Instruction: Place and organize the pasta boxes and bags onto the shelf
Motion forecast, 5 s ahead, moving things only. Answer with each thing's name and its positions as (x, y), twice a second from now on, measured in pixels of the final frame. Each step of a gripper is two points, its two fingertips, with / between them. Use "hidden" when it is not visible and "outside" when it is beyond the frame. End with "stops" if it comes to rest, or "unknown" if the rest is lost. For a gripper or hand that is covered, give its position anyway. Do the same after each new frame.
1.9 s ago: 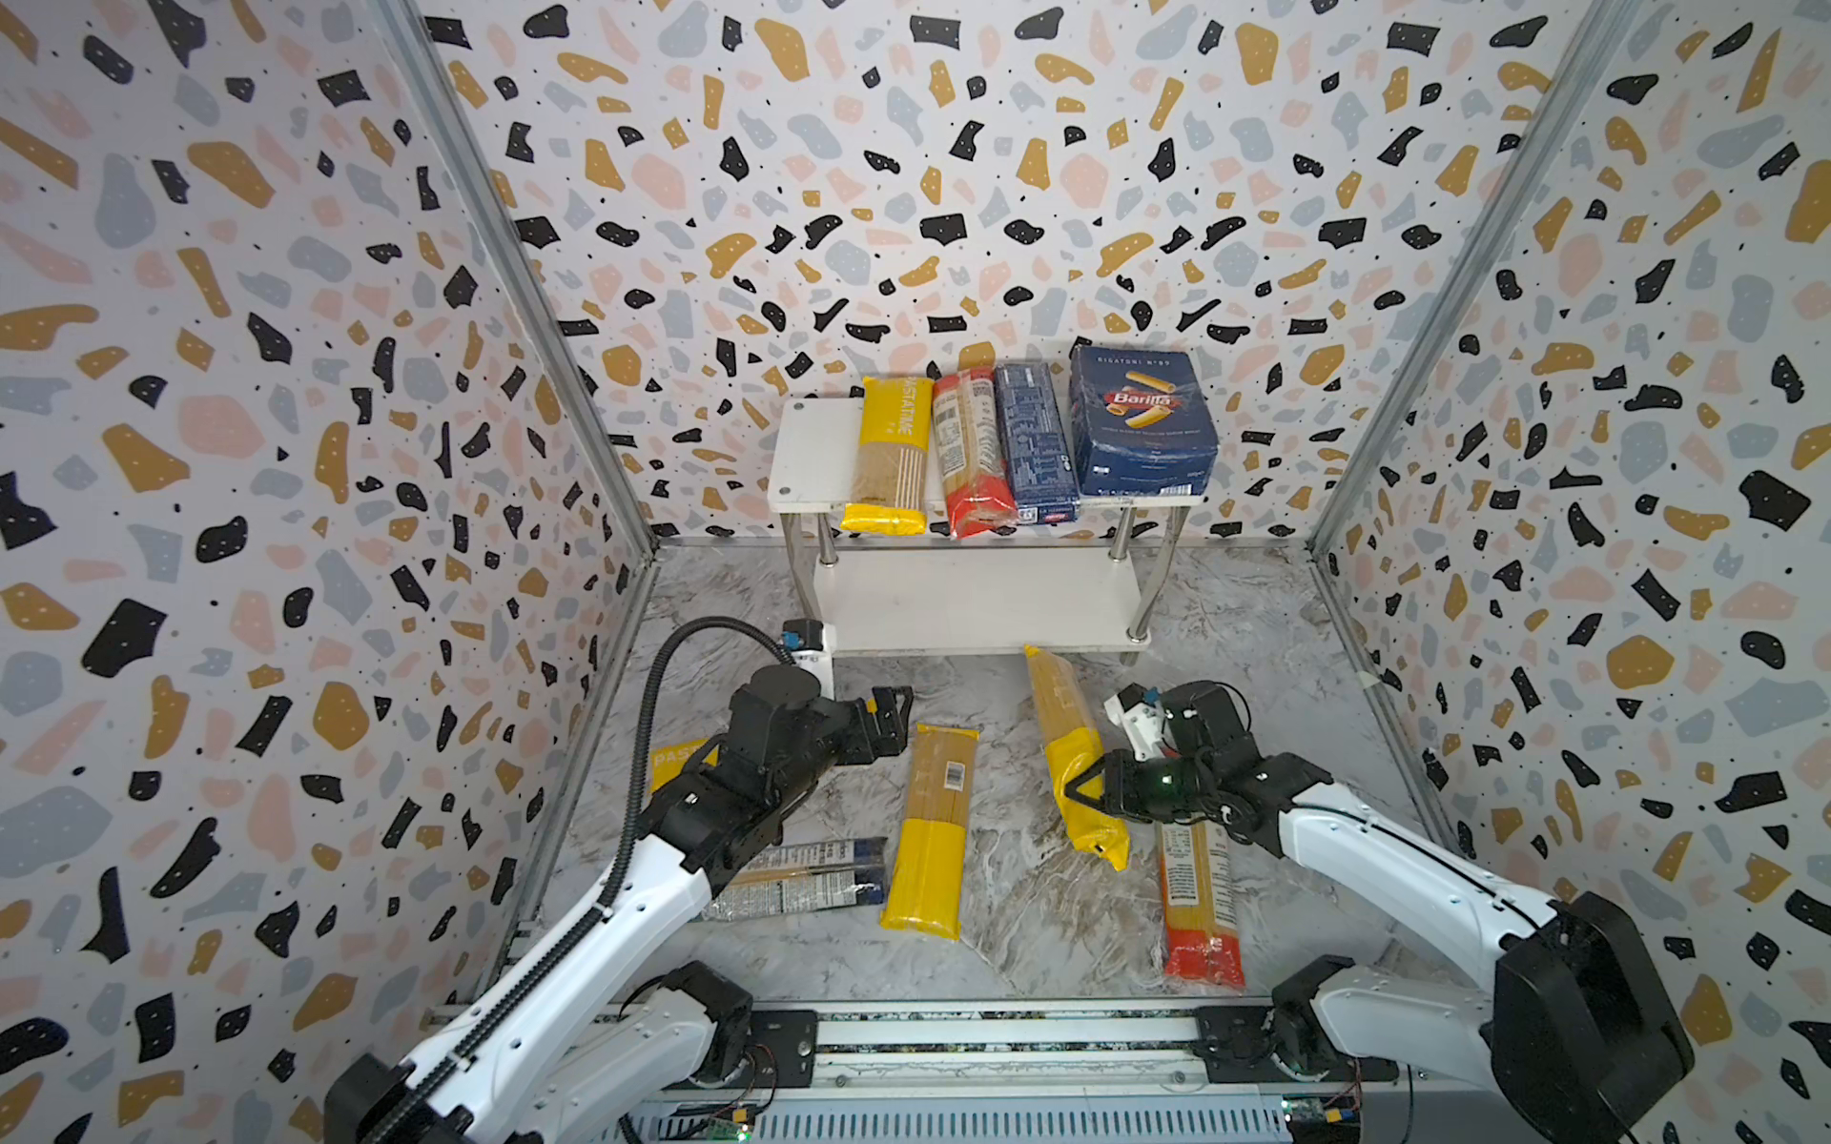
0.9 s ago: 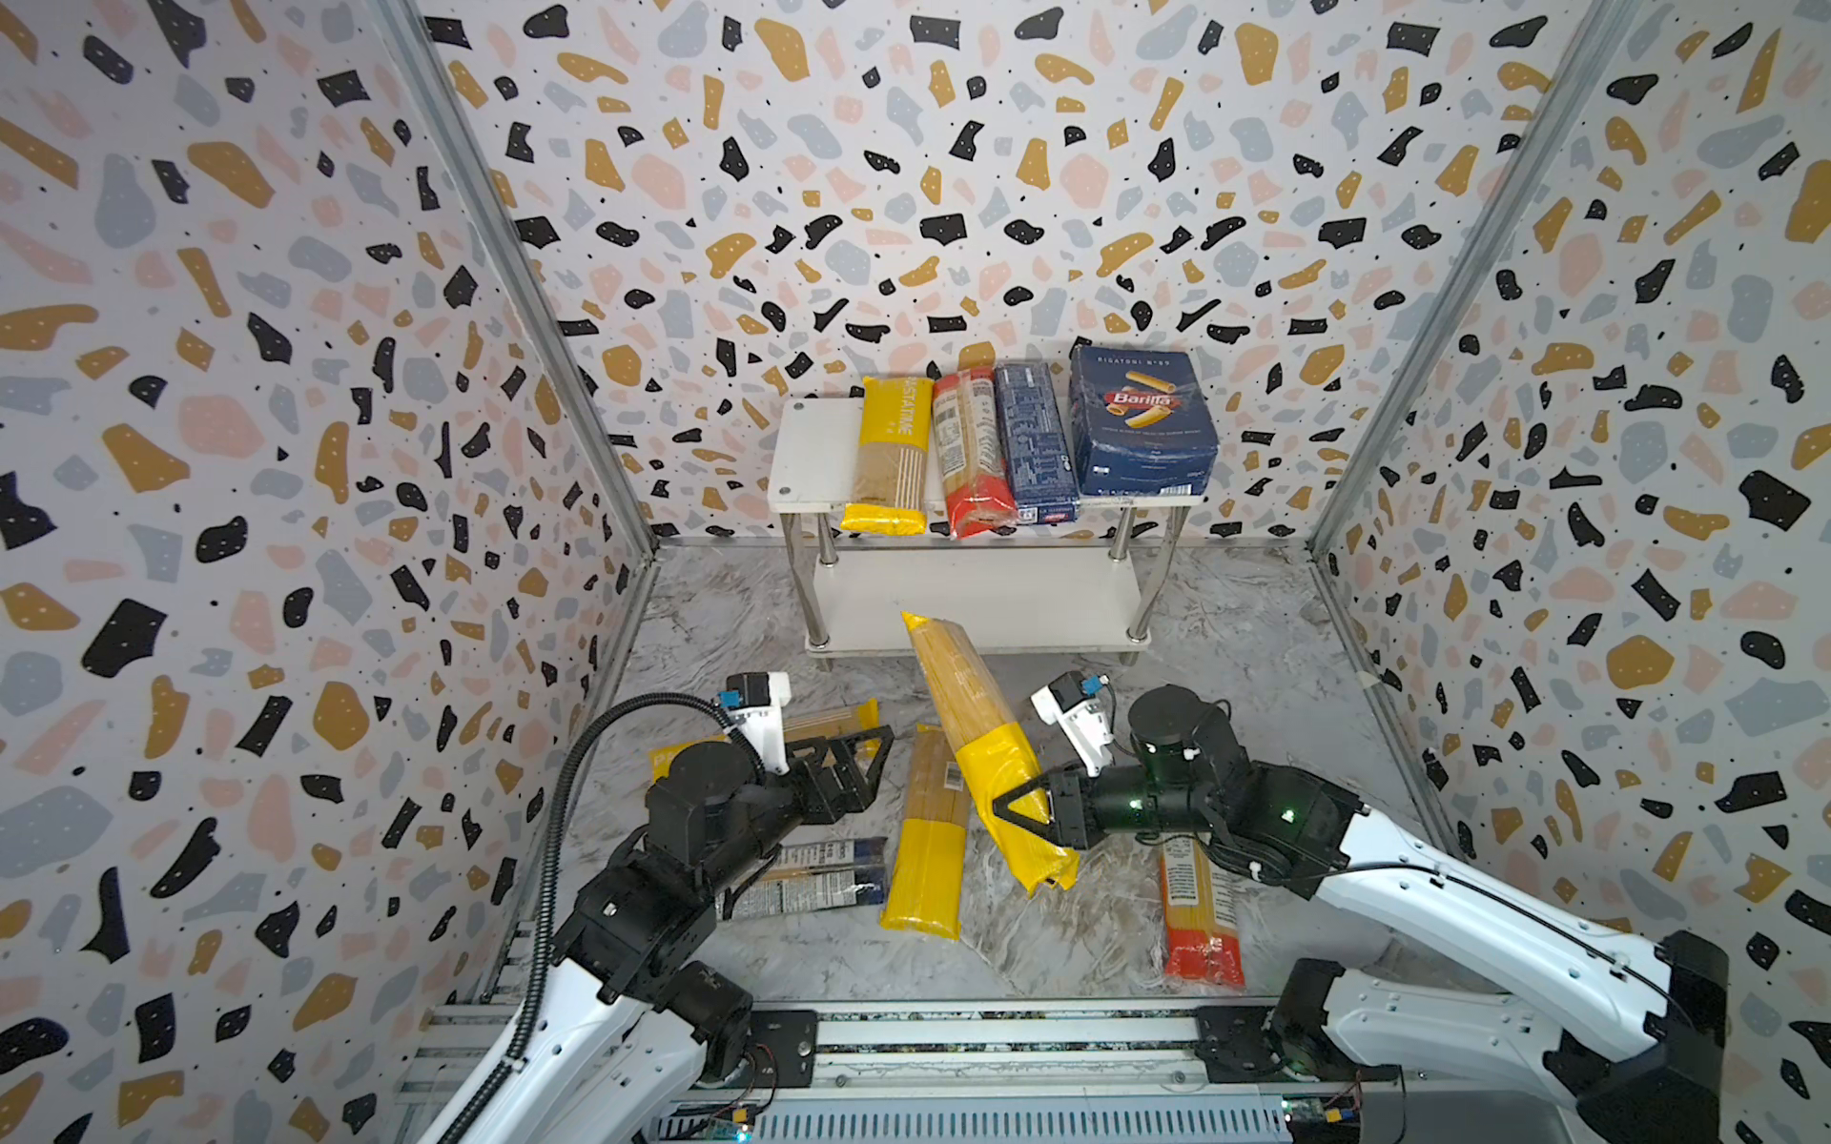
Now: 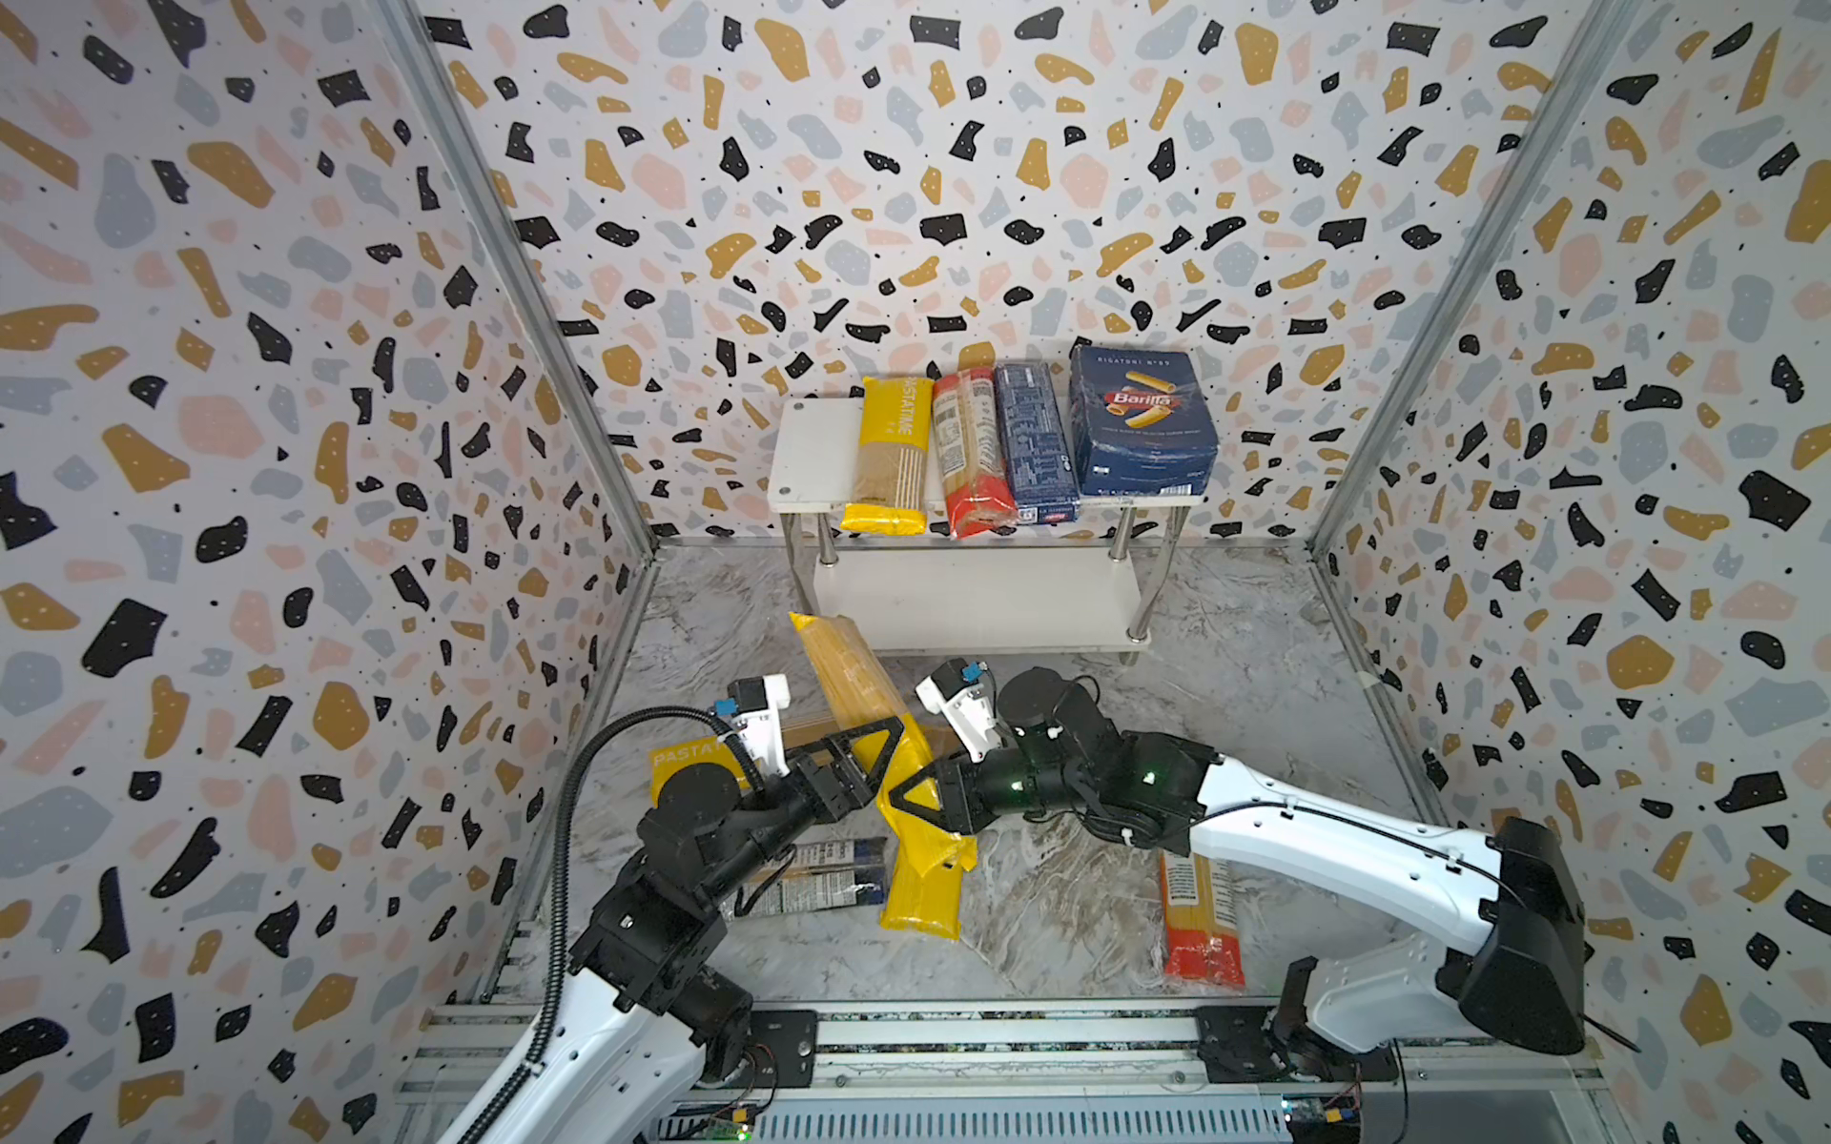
yellow spaghetti bag: (881, 746) (868, 742) (868, 729) (875, 717) (881, 714) (859, 676) (817, 572) (775, 468) (777, 421) (795, 402) (815, 423)
robot's left gripper: (861, 736)/(900, 723) (871, 729)/(897, 718) (868, 712)/(889, 704) (880, 703)/(887, 701) (881, 699)/(890, 698) (864, 687)/(874, 686) (829, 610)/(840, 609) (796, 450)/(807, 447) (776, 407)/(784, 402) (804, 384)/(810, 378) (800, 371)/(818, 353)
robot's right gripper: (890, 798)/(904, 791) (880, 798)/(895, 790) (872, 789)/(887, 781) (862, 794)/(894, 776) (873, 786)/(906, 764) (913, 761)/(942, 735) (966, 741)/(994, 721) (1022, 709)/(1048, 698) (1050, 712)/(1076, 709) (1070, 705)/(1095, 706) (1066, 714)/(1090, 716)

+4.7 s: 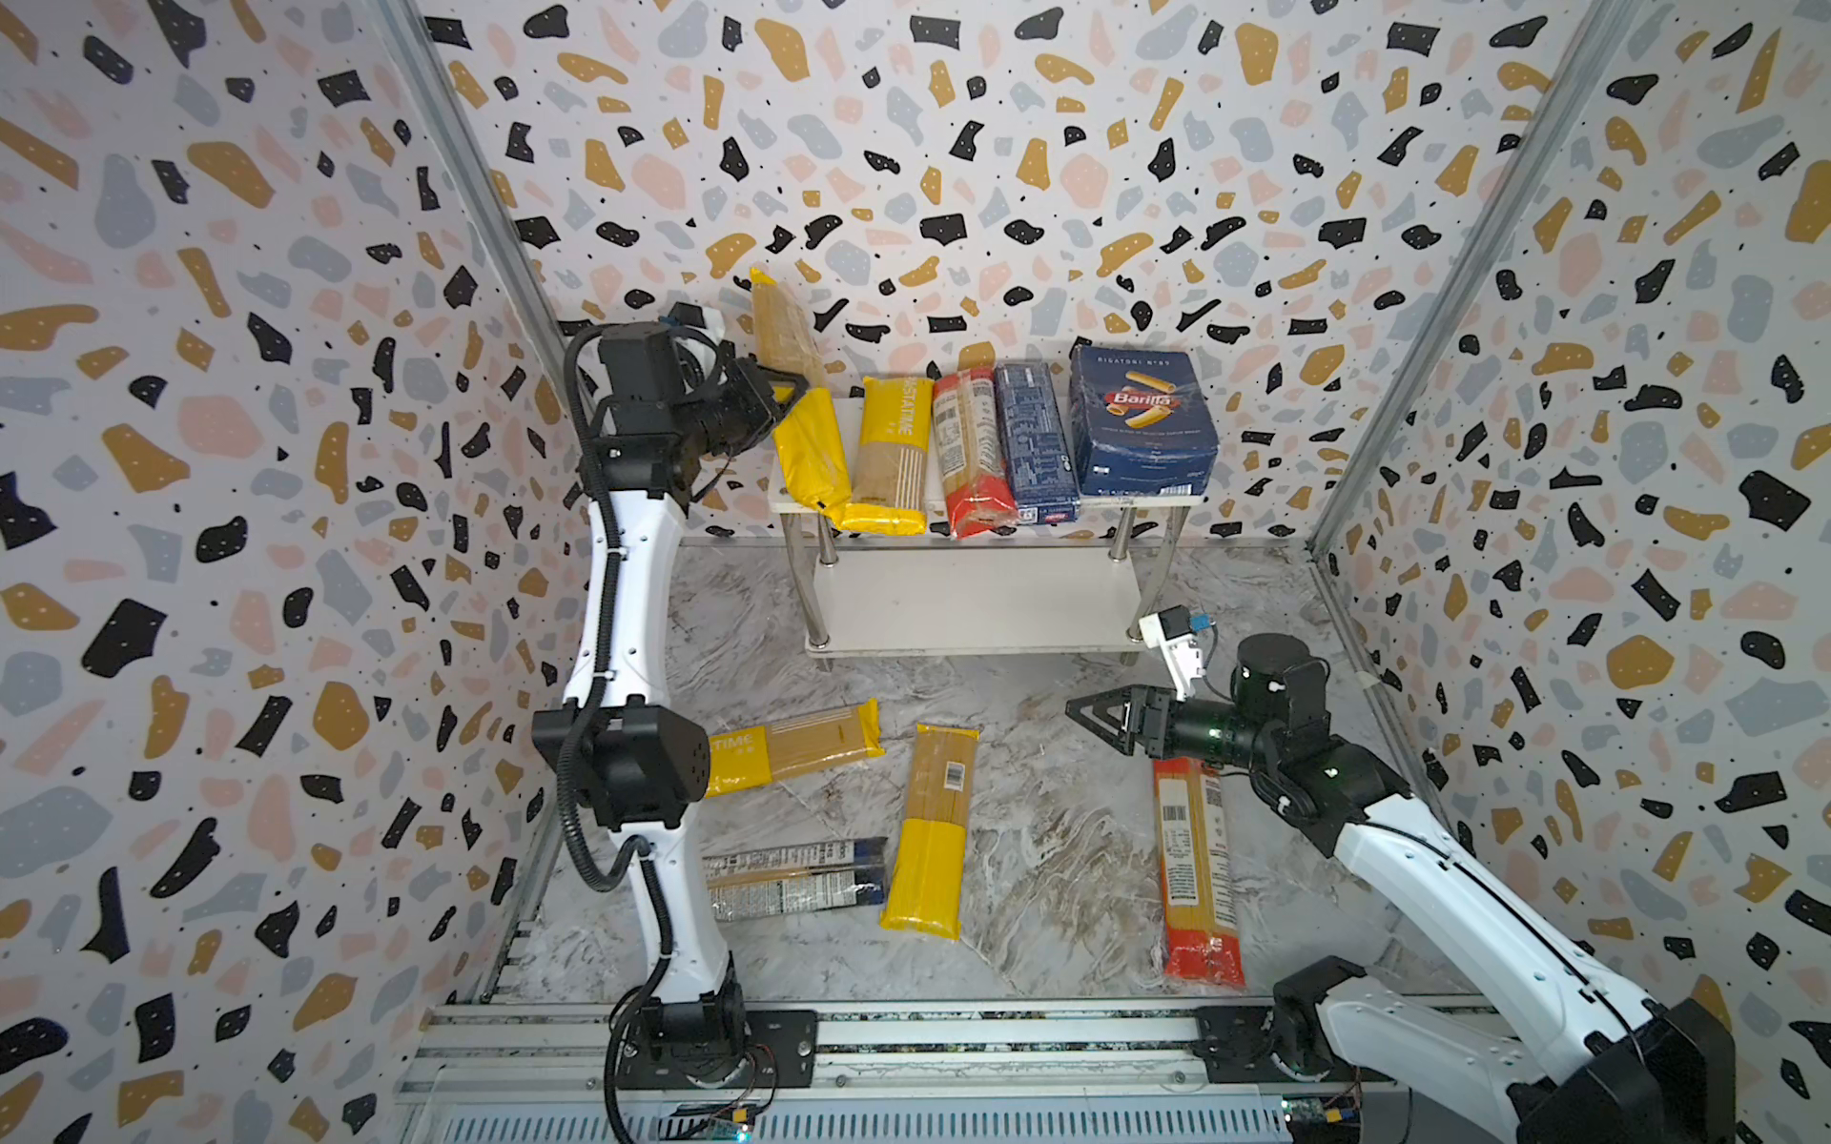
yellow spaghetti bag: (798, 392) (827, 443) stops
red spaghetti bag: (1193, 867) (1193, 867) (1193, 867) (1193, 867) (1193, 867) (1193, 867) (1193, 867) (1183, 859) (1165, 846) (1123, 823) (1072, 781)
robot's left gripper: (807, 386)/(813, 379) (800, 366)/(817, 348) (773, 400)/(811, 371) (697, 573)/(770, 547) (788, 742)/(855, 727) (910, 761)/(979, 777) (917, 757)/(986, 778) (915, 754)/(983, 777) (895, 755)/(964, 777) (880, 756)/(952, 773) (872, 743)/(946, 755)
robot's right gripper: (1069, 707)/(1093, 708) (1066, 715)/(1089, 716) (1072, 720)/(1101, 719) (1115, 728)/(1166, 733) (1143, 784)/(1208, 795) (1152, 853)/(1221, 871) (1158, 877)/(1230, 897) (1157, 892)/(1226, 911) (1157, 879)/(1183, 884) (1098, 860)/(1115, 867) (1067, 825)/(1079, 831)

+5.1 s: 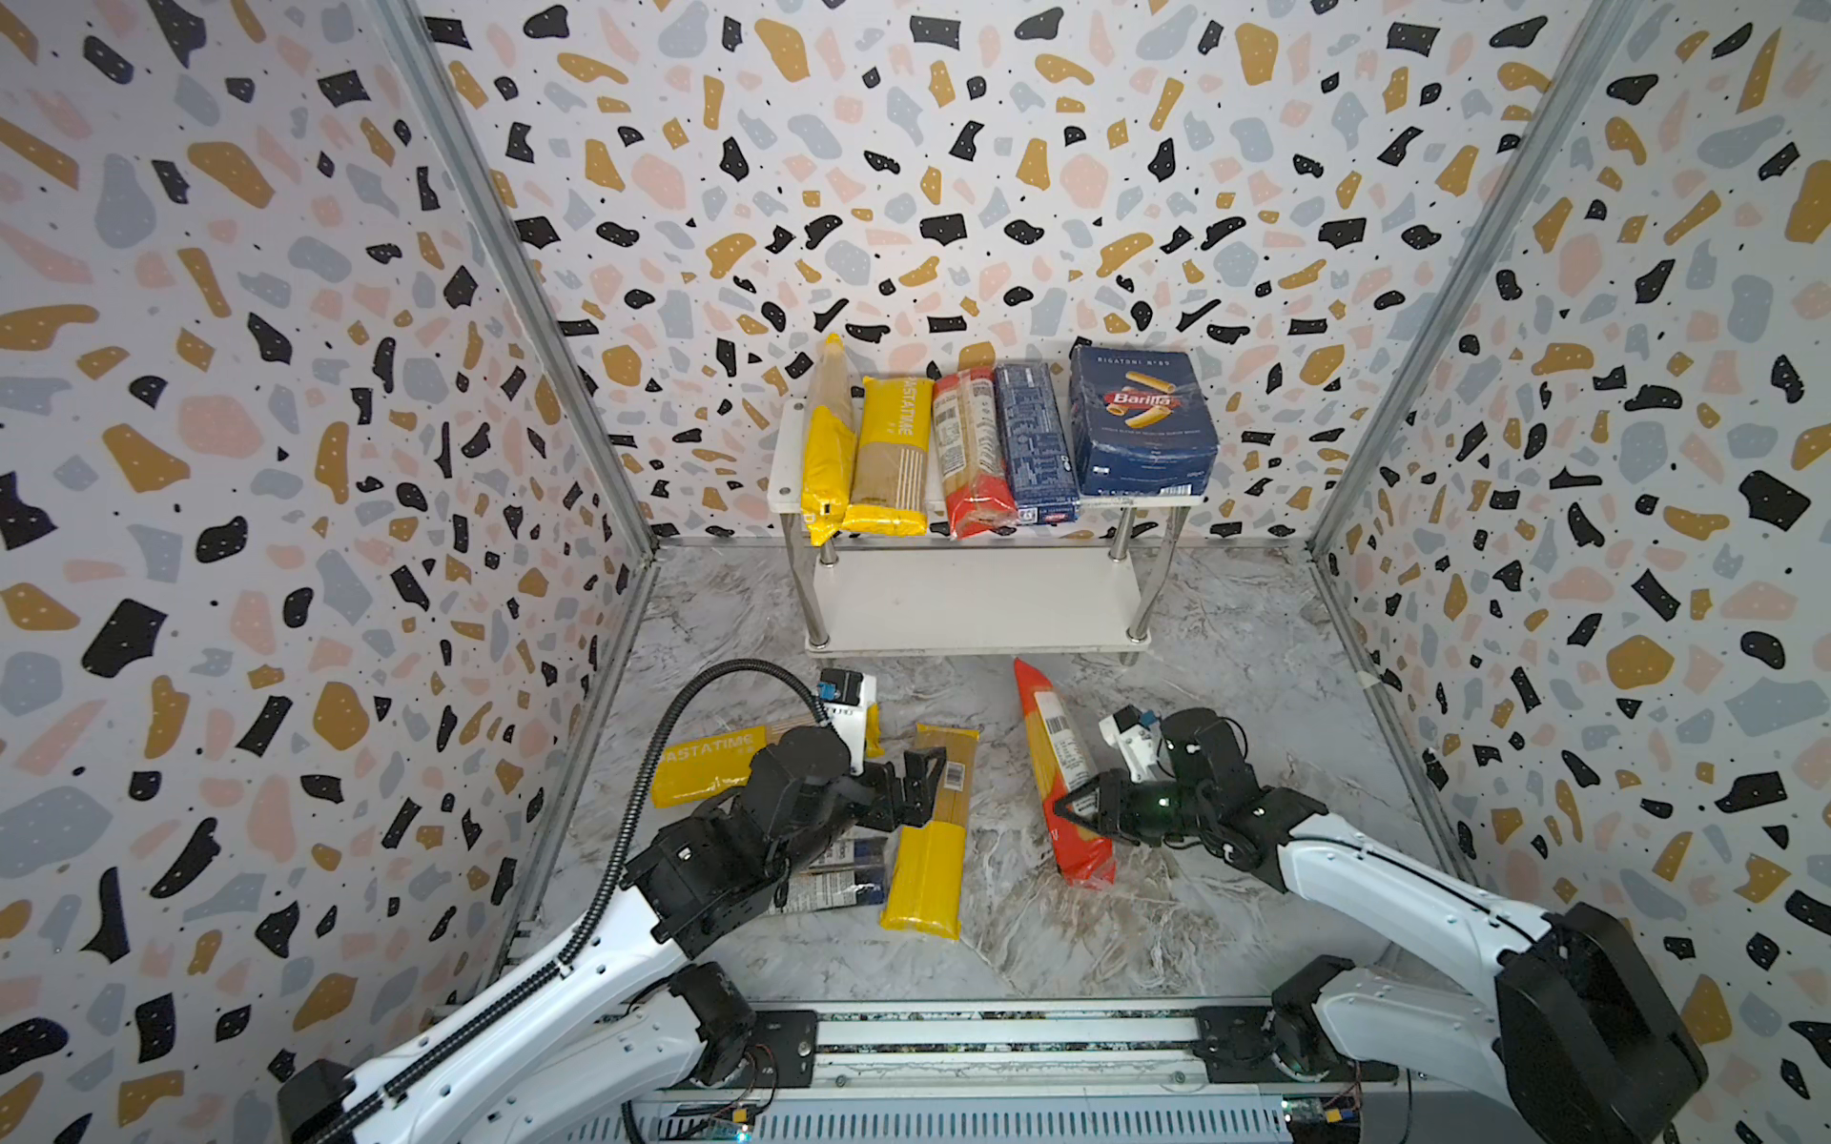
red spaghetti bag: (1061, 772) (1001, 698) (924, 641) (893, 592) (863, 605) (861, 585) (853, 605) stops
robot's left gripper: (868, 741)/(943, 753) (832, 746)/(909, 753) (810, 752)/(890, 755) (803, 747)/(885, 749) (799, 746)/(880, 749) (798, 746)/(880, 750) (795, 747)/(877, 750) (799, 752)/(879, 755) (845, 825)/(918, 824) (884, 855)/(959, 865) (902, 851)/(976, 862)
robot's right gripper: (1056, 807)/(1068, 812) (996, 730)/(1007, 736) (920, 671)/(930, 676) (880, 612)/(889, 618) (854, 624)/(864, 630) (850, 600)/(860, 607) (832, 590)/(851, 602) (871, 639)/(898, 649) (963, 722)/(996, 724) (1056, 768)/(1093, 761) (1078, 777)/(1116, 773)

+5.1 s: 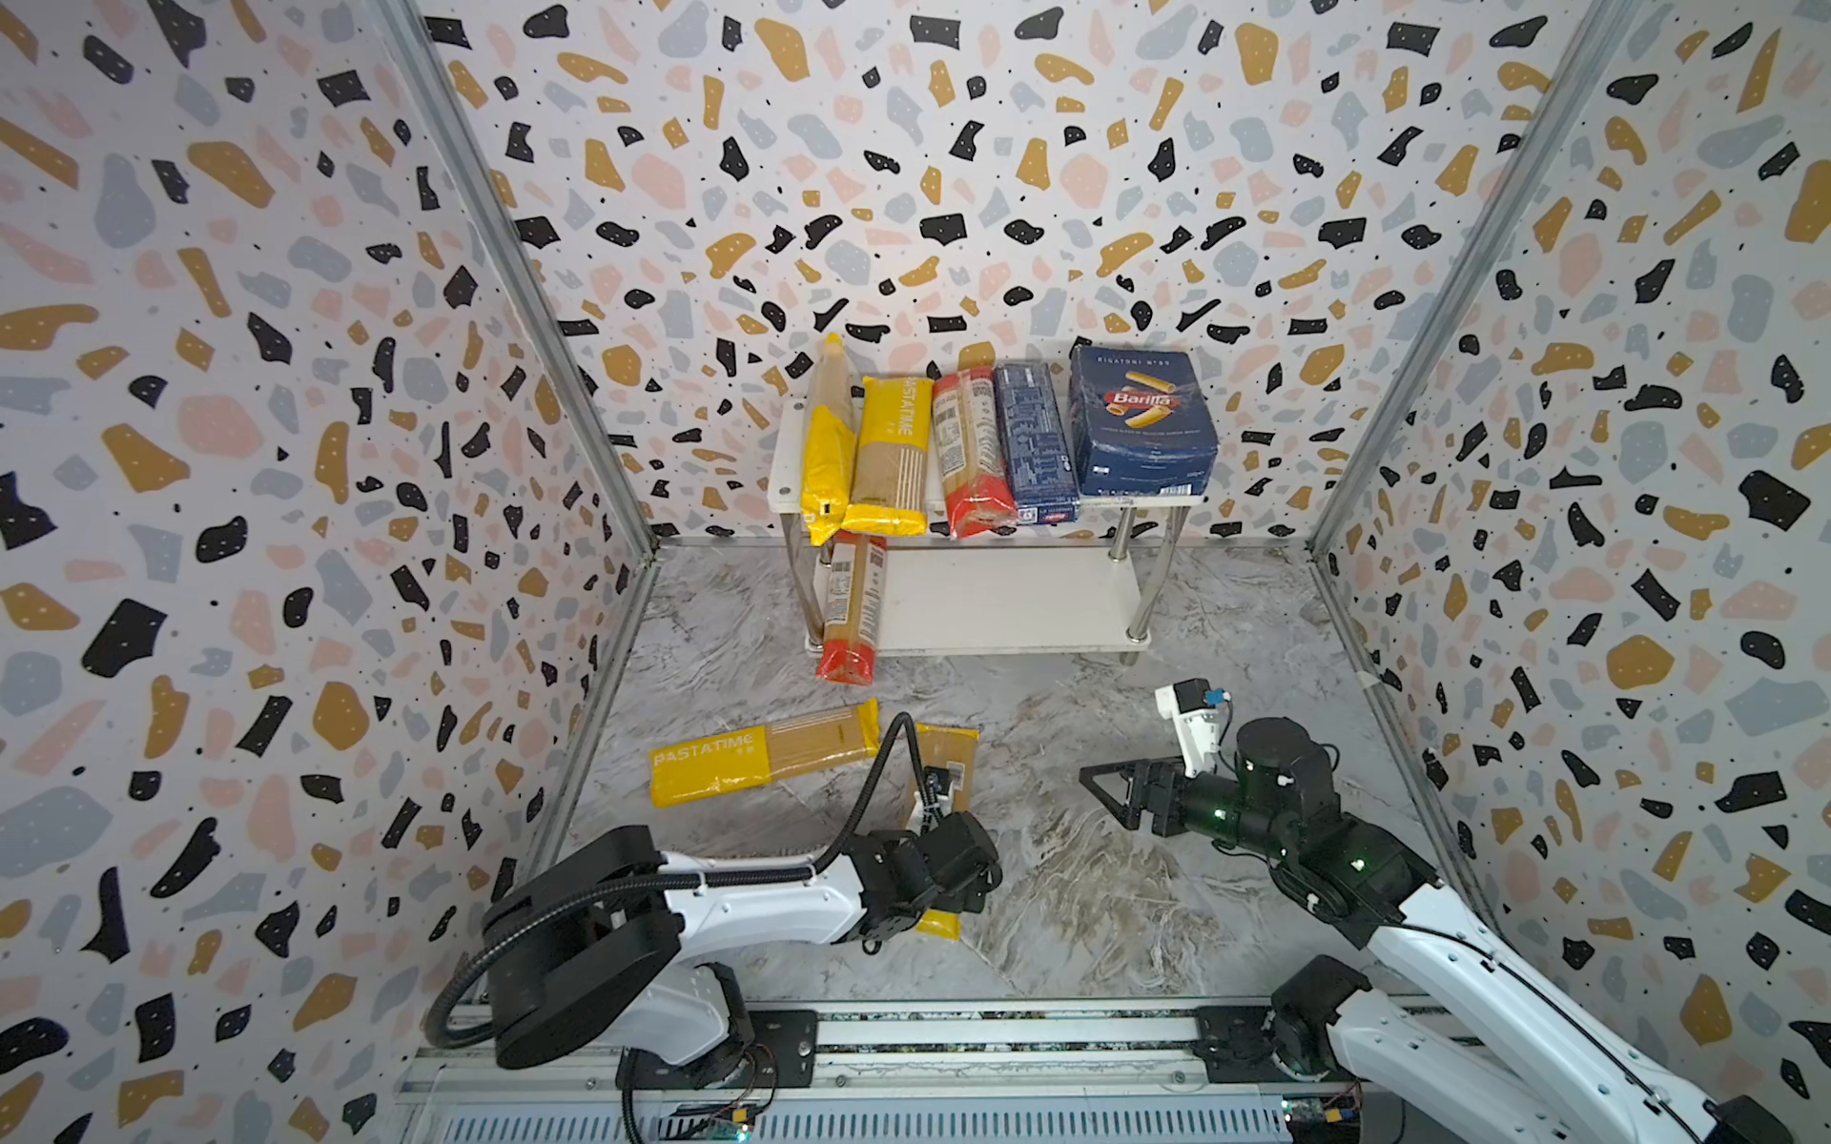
yellow spaghetti bag: (933, 829) (949, 808) (969, 811) (968, 817) (969, 784) (966, 724) (956, 638) (946, 620) (934, 603) stops
robot's left gripper: (902, 852)/(976, 864) (924, 836)/(965, 842) (972, 824)/(986, 826) (955, 839)/(967, 839) (966, 820)/(977, 819) (966, 723)/(976, 720) (951, 656)/(962, 653) (938, 649)/(950, 646) (929, 618)/(942, 615) (917, 621)/(941, 616) (931, 606)/(947, 603)
robot's right gripper: (1082, 774)/(1121, 770) (1102, 770)/(1140, 768) (1112, 769)/(1149, 769) (1108, 761)/(1144, 763) (1107, 739)/(1145, 743) (1129, 711)/(1167, 716) (1160, 698)/(1198, 706) (1165, 698)/(1201, 708) (1174, 697)/(1210, 707) stops

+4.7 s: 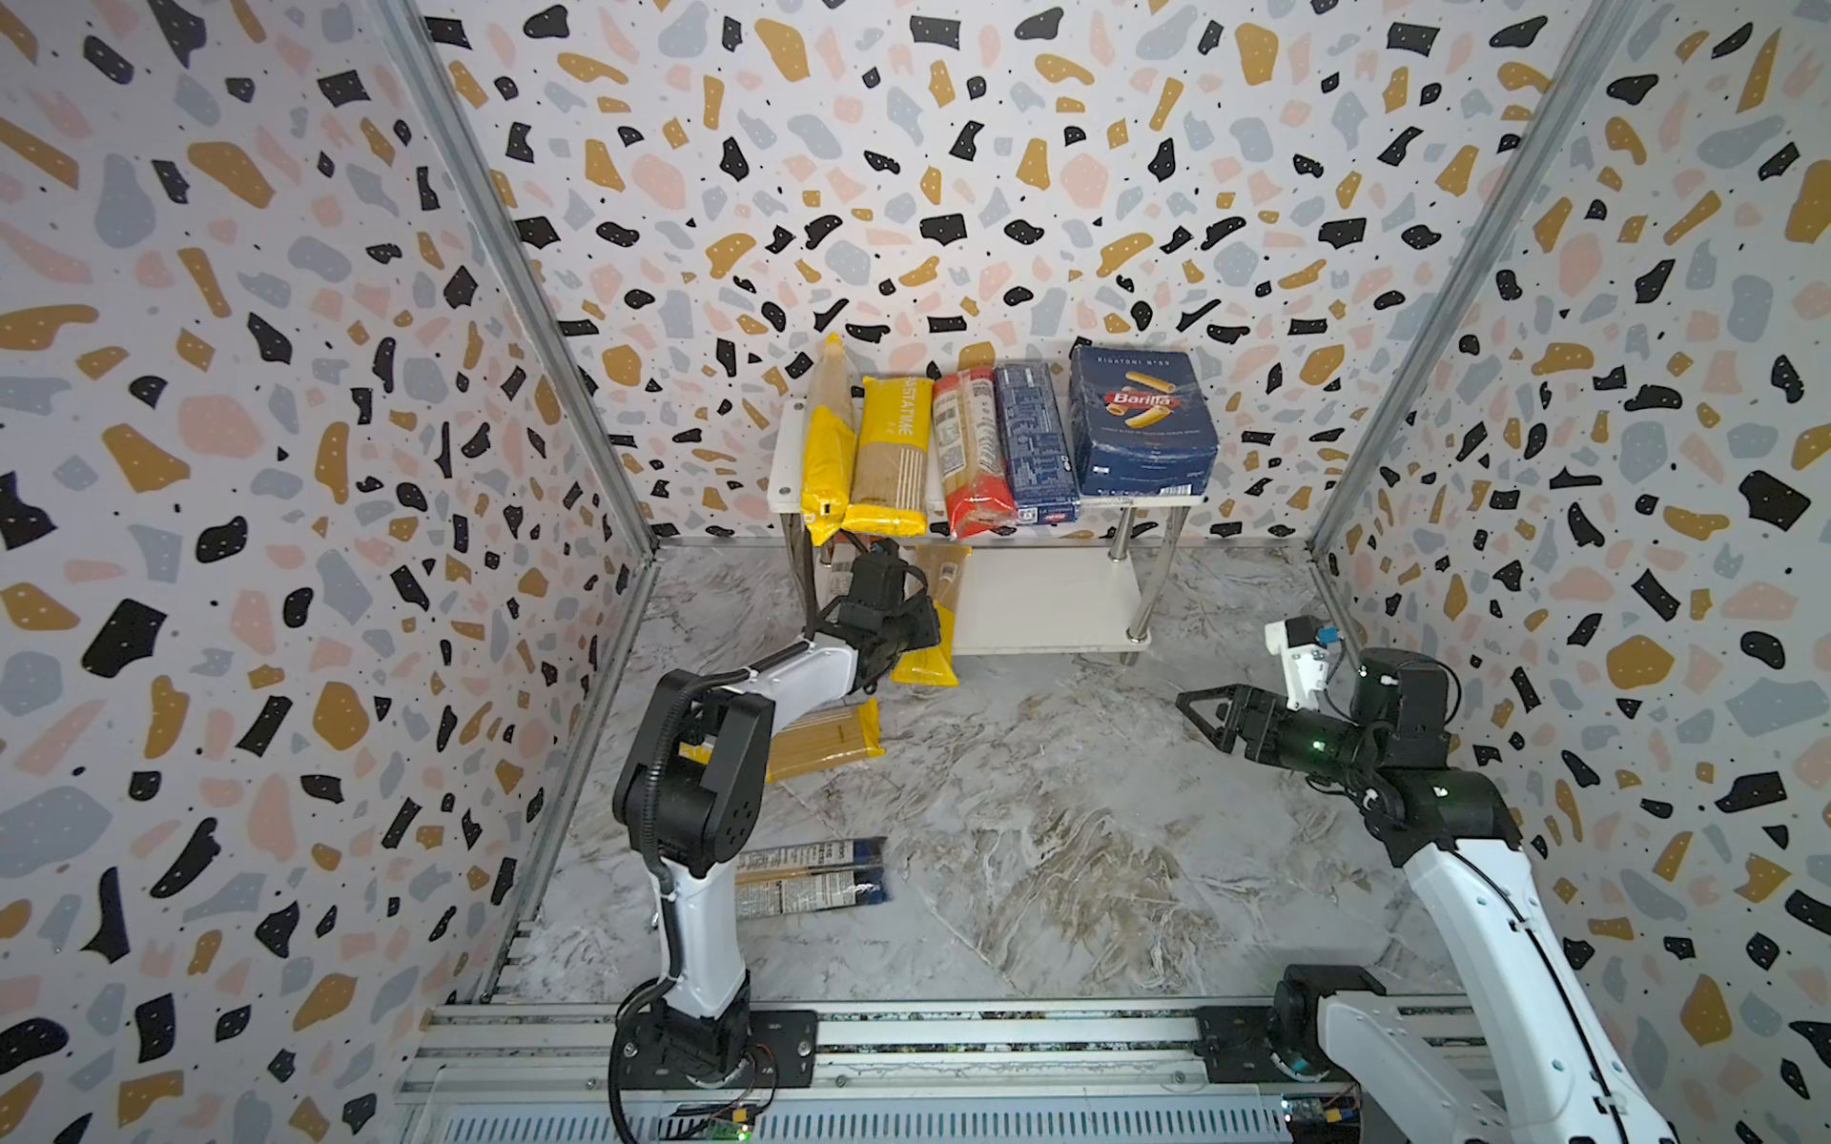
blue and clear spaghetti bag: (775, 878) (775, 878) (775, 878) (775, 878) (775, 878) (775, 878) (775, 878) (775, 878) (830, 861) (953, 867) (1005, 790)
robot's left gripper: (925, 617)/(938, 615) (914, 607)/(961, 597) (887, 668)/(940, 658) (773, 728)/(839, 703) (699, 756)/(773, 722) (661, 733)/(741, 702) (645, 730)/(728, 703) (625, 741)/(699, 714) (677, 749)/(760, 724) (735, 743)/(820, 723) (772, 756)/(850, 736)
robot's right gripper: (1179, 700)/(1217, 711) (1181, 702)/(1219, 713) (1172, 719)/(1208, 727) (1023, 808)/(1066, 792) (913, 836)/(958, 804) (843, 893)/(878, 834) (778, 919)/(805, 847) (765, 919)/(787, 849) (827, 865)/(835, 849) (943, 867)/(953, 858) (992, 787)/(1001, 782)

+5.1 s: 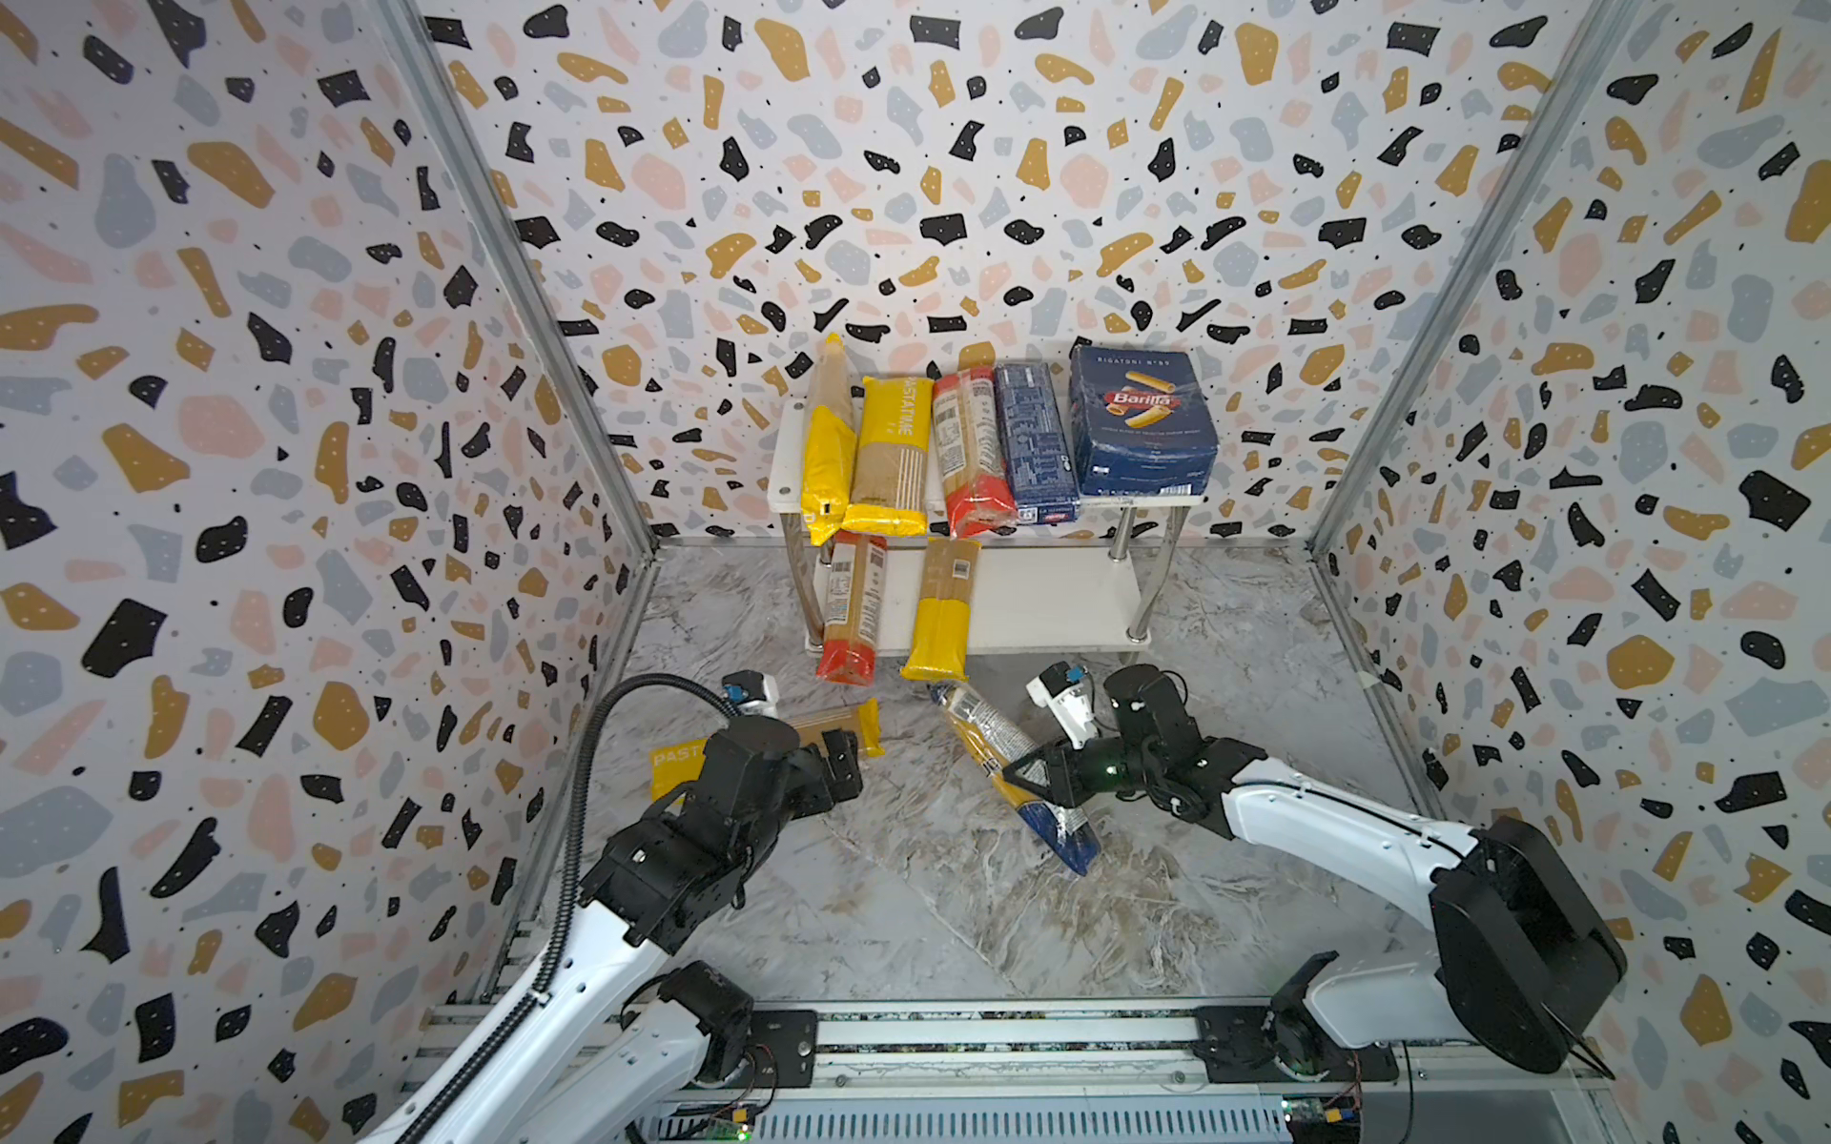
blue and clear spaghetti bag: (1016, 775) (1038, 694) (1036, 646) (1013, 601) (998, 606) stops
robot's left gripper: (777, 759)/(854, 738) (809, 739)/(883, 725) (807, 732)/(880, 720) (802, 732)/(875, 720) (797, 730)/(869, 719) (790, 731)/(862, 720) (777, 738)/(853, 725) (745, 769)/(817, 737) (691, 739)/(753, 694) (668, 718)/(731, 689) (676, 737)/(732, 713)
robot's right gripper: (1003, 775)/(1012, 770) (1029, 691)/(1042, 690) (1023, 638)/(1036, 639) (1000, 589)/(1013, 592) (991, 589)/(1005, 592) (985, 578)/(1017, 585) (998, 602)/(1032, 609) (1000, 684)/(1042, 681) (1047, 754)/(1088, 746) (1074, 750)/(1114, 743) (1080, 750)/(1119, 743)

